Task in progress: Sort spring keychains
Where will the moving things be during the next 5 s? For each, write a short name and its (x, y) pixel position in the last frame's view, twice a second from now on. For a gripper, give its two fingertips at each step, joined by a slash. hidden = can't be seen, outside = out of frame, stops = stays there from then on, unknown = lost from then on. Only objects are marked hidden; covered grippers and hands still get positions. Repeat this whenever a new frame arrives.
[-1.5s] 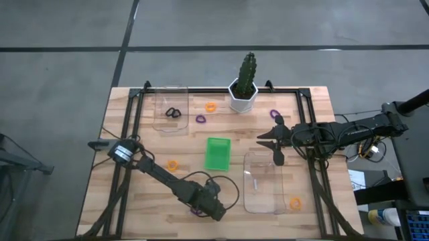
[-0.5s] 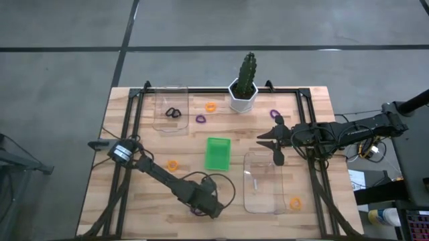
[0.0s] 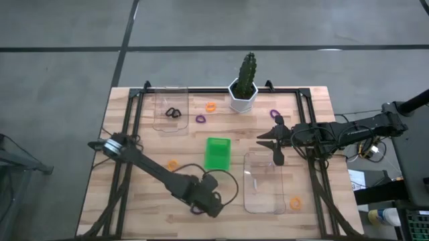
black spring keychain: (216, 198) (213, 188) (210, 178) hidden (178, 107) (175, 110) stops
robot's left gripper: (213, 196)/(213, 196) (210, 171)/(210, 171) (210, 171)/(210, 171) (182, 114)/(182, 114) (169, 102)/(169, 102) (168, 109)/(168, 109) (173, 112)/(173, 112) stops

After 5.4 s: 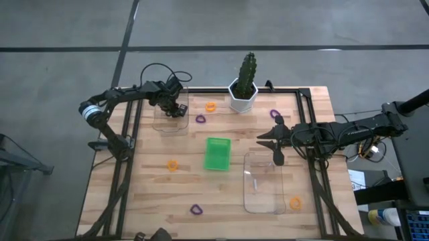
robot's left gripper: (173, 110)/(174, 111) (172, 109)/(176, 110) (174, 103)/(180, 105) (205, 111)/(209, 115) (210, 109)/(214, 113) (208, 106)/(211, 110) (205, 107)/(208, 111) (199, 109)/(202, 114) (201, 112)/(202, 118) (197, 101)/(201, 105) (205, 97)/(209, 101)

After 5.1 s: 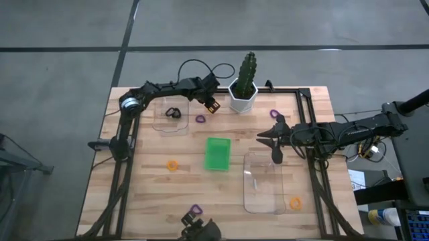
orange spring keychain: (210, 106) (210, 106) (210, 106) (210, 106) (210, 106) (210, 106) (210, 106) (211, 107) (212, 103) (209, 102) (205, 115)
robot's left gripper: (206, 97)/(209, 101) (204, 100)/(207, 103) (205, 99)/(208, 103) (208, 102)/(211, 105) (208, 101)/(211, 105) (207, 101)/(210, 105) (207, 102)/(210, 106) (208, 103)/(209, 103) (210, 95)/(210, 96) (205, 86)/(205, 87) (208, 106)/(208, 106)

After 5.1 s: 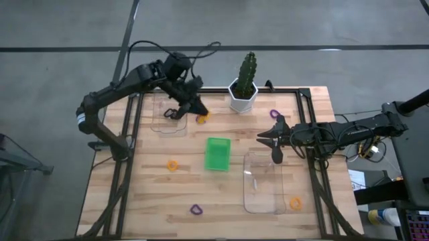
orange spring keychain: (204, 117) (212, 129) (221, 140) (230, 151) (223, 152) stops
robot's left gripper: (208, 115)/(208, 115) (198, 156)/(198, 156) (225, 149)/(225, 149) (231, 149)/(231, 149) (221, 144)/(221, 145) (216, 148)/(216, 148) (219, 147)/(220, 149) (219, 148)/(220, 149) (218, 146)/(221, 150) (193, 152)/(197, 157) (166, 153)/(172, 156)

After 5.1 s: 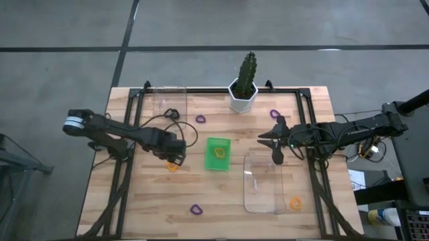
orange spring keychain: (172, 165) (172, 165) (172, 165) (171, 165) (171, 165) (176, 168) (190, 176) (199, 181) stops
robot's left gripper: (166, 154)/(172, 157) (168, 158)/(174, 160) (165, 161)/(171, 163) (165, 161)/(169, 162) (165, 160)/(167, 162) (177, 156)/(177, 156) (181, 151)/(181, 151) (196, 165)/(197, 165) (197, 176)/(198, 177) (198, 175)/(199, 176) (195, 174)/(198, 176)

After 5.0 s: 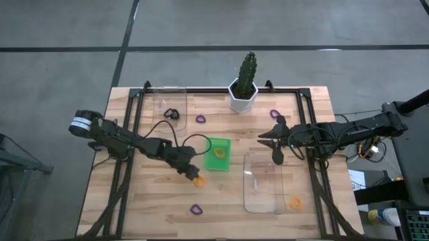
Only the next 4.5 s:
orange spring keychain: (199, 181) (199, 181) (199, 181) (199, 181) (199, 181) (199, 182) hidden hidden hidden (207, 157)
robot's left gripper: (195, 174)/(198, 176) (195, 171)/(199, 173) (195, 172)/(200, 175) (194, 175)/(199, 178) (192, 176)/(197, 179) (189, 174)/(193, 177) (186, 171)/(188, 173) (184, 169)/(185, 169) (181, 162)/(181, 162) (199, 153)/(199, 153)

